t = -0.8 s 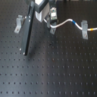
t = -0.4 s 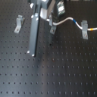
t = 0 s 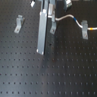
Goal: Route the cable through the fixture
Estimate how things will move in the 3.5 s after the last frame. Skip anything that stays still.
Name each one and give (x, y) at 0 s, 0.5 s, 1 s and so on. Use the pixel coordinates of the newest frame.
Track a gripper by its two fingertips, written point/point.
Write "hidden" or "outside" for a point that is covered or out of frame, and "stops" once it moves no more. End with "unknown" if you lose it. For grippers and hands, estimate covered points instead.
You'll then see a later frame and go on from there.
white cable: (71, 16) (69, 16) (68, 17) (68, 17) (69, 17) (69, 17) stops
robot gripper: (53, 22)/(54, 20) (51, 20)/(52, 19) (49, 20)/(51, 19) (49, 21)/(51, 20) (49, 21)/(51, 20) (49, 21)/(51, 21) (50, 22)/(52, 22) (51, 23)/(53, 23)

